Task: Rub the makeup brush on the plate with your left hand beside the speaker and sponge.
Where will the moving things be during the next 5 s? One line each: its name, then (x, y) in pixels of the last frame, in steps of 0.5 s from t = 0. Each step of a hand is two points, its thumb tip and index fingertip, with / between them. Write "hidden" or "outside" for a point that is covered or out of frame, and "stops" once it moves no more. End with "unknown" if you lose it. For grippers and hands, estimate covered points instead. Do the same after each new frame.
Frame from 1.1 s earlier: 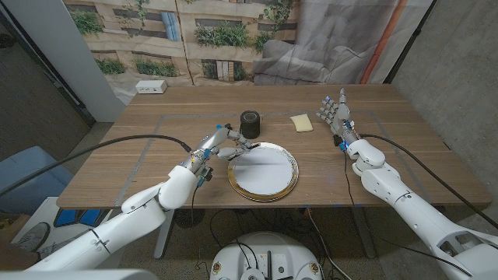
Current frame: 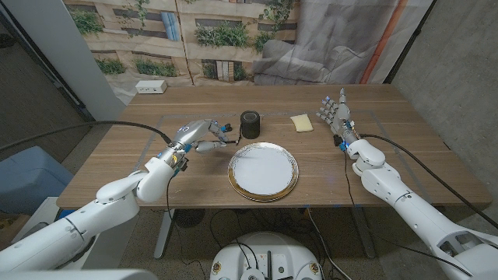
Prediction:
black makeup brush: (219, 142) (209, 142) (200, 141) (192, 145) (192, 149) (192, 152) stops
left robot hand: (226, 145)/(227, 140) (216, 144)/(217, 140) (207, 143)/(208, 139) (200, 147)/(201, 144) (199, 151)/(199, 147) (198, 155)/(198, 150) (200, 154)/(200, 145) (202, 153)/(202, 141) (205, 152)/(205, 136) (207, 138)/(205, 127) (209, 129)/(206, 116)

